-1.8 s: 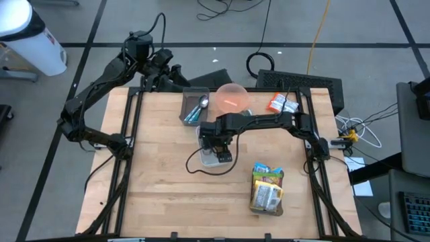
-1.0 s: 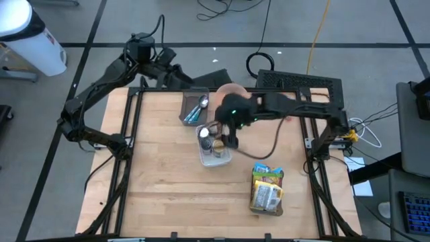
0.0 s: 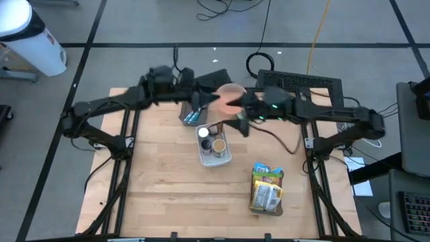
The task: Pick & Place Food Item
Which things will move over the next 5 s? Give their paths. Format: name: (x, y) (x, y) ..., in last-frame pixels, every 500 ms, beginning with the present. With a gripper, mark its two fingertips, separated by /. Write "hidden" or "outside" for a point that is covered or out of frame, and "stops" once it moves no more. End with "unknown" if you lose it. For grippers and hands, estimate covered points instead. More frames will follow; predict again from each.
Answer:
orange snack bag: (283, 106) (283, 106) (283, 106) (283, 106) (283, 106) (283, 106) (283, 106) (284, 107) (283, 107) (280, 107) (273, 107)
robot's left gripper: (216, 88)/(219, 95) (235, 109)/(239, 116) (237, 110)/(242, 117) (235, 107)/(238, 115) (232, 102)/(233, 109) (231, 103)/(230, 108) (217, 82)/(212, 89) stops
robot's right gripper: (221, 120)/(225, 103) (251, 117)/(251, 104) (255, 105)/(256, 96) (255, 106)/(264, 94) (264, 112)/(268, 97) (265, 115)/(268, 100) (269, 114)/(273, 101) (273, 117)/(277, 107) (276, 112)/(277, 107) (276, 108)/(276, 108) (275, 106)/(275, 106)

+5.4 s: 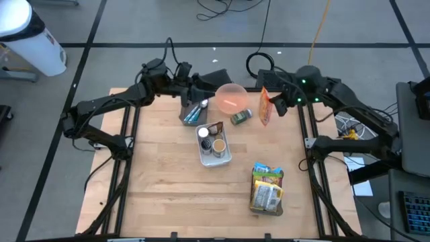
orange snack bag: (265, 106) (252, 109) (251, 117) (252, 127) (252, 136) (253, 137) (252, 141) (251, 143) (251, 142) (250, 135) (246, 122)
robot's left gripper: (217, 87)/(214, 94) (218, 95)/(218, 102) (227, 102)/(225, 108) (234, 96)/(231, 104) (243, 86)/(238, 99) (247, 101)/(242, 115) (247, 109)/(242, 120) (244, 118)/(242, 121) (243, 122)/(243, 122) (244, 121)/(244, 121) (241, 104)/(241, 104)
robot's right gripper: (269, 101)/(269, 101) (256, 103)/(256, 103) (252, 108)/(252, 108) (259, 118)/(259, 118) (258, 127)/(258, 127) (259, 128)/(259, 128) (255, 133)/(255, 133) (255, 132)/(255, 132) (255, 132)/(255, 132) (256, 126)/(250, 124) (254, 99)/(246, 95)

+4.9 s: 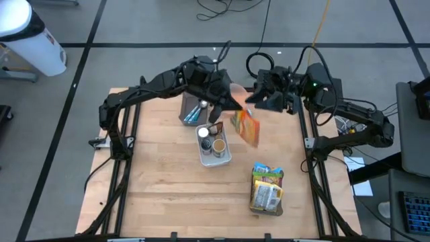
orange snack bag: (247, 126) (243, 107) (238, 98) (239, 97) (240, 96) (240, 95) (240, 94) (252, 111) (266, 132) (267, 161) (264, 189)
robot's left gripper: (242, 111)/(242, 111) (239, 92)/(239, 92) (237, 87)/(237, 87) (237, 80)/(237, 80) (237, 83)/(237, 83) (237, 84)/(237, 84) (241, 79)/(242, 82) (232, 61)/(235, 67) (236, 97)/(238, 103) (239, 136)/(238, 145) (233, 168)/(231, 179)
robot's right gripper: (256, 106)/(246, 103) (241, 93)/(240, 87) (243, 88)/(244, 80) (240, 92)/(242, 84) (237, 90)/(239, 84) (239, 86)/(239, 85) (241, 84)/(241, 84) (260, 93)/(260, 93) (278, 126)/(278, 126) (267, 158)/(267, 158) (274, 187)/(274, 187)

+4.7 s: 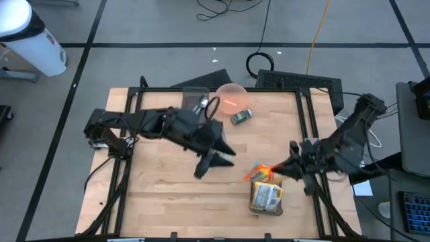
orange snack bag: (265, 175) (264, 198) (268, 199) (266, 202) (265, 204) (266, 206) (265, 206) stops
robot's left gripper: (236, 153)/(235, 163) (230, 177)/(227, 189) (241, 196)/(239, 209) (256, 203)/(255, 215) (257, 200)/(256, 213) (257, 200)/(256, 213) (256, 201)/(255, 213) (256, 202)/(255, 214) (255, 204)/(254, 216) (256, 204)/(254, 216) (260, 189)/(260, 201)
robot's right gripper: (271, 169)/(271, 169) (273, 194)/(273, 194) (277, 196)/(277, 196) (274, 200)/(274, 200) (269, 200)/(269, 200) (267, 202)/(267, 202) (264, 203)/(264, 203) (264, 205)/(265, 205) (265, 215)/(264, 208) (271, 213)/(268, 203) (282, 183)/(278, 173)

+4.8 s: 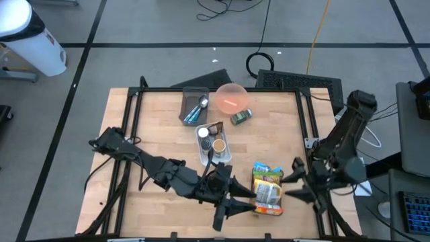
robot's left gripper: (257, 198)/(257, 210) (263, 167)/(265, 178) (234, 134)/(236, 142) (226, 118)/(227, 126) (227, 119)/(230, 126) (227, 110)/(231, 116) (228, 115)/(232, 121) (230, 119)/(234, 124) (213, 104)/(216, 110) (213, 95)/(217, 101) (214, 98)/(218, 104)
robot's right gripper: (284, 195)/(279, 185) (267, 165)/(266, 156) (251, 126)/(252, 119) (245, 131)/(246, 124) (247, 132)/(247, 125) (251, 121)/(252, 114) (251, 115)/(253, 110) (252, 116)/(254, 110) (252, 116)/(255, 109) (248, 119)/(250, 110) (246, 118)/(248, 109)

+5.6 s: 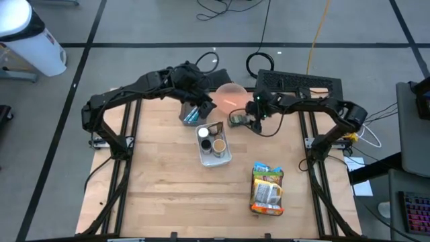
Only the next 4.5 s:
green spice bottle: (239, 120) (243, 124) (242, 123) (242, 124) (242, 124) (242, 124) (242, 124) (243, 124) (247, 124) (251, 123)
robot's left gripper: (213, 100)/(217, 106) (212, 101)/(216, 107) (212, 101)/(216, 107) (212, 101)/(216, 107) (213, 102)/(216, 108) (213, 102)/(216, 108) (213, 102)/(216, 108) (213, 102)/(216, 108) (213, 102)/(216, 108) (225, 107)/(227, 114)
robot's right gripper: (246, 125)/(247, 116) (248, 132)/(249, 123) (244, 114)/(248, 106) (248, 135)/(252, 130) (247, 133)/(252, 124) (245, 131)/(250, 122) (243, 133)/(248, 124) (244, 131)/(248, 126) (249, 132)/(252, 126) (256, 131)/(256, 124)

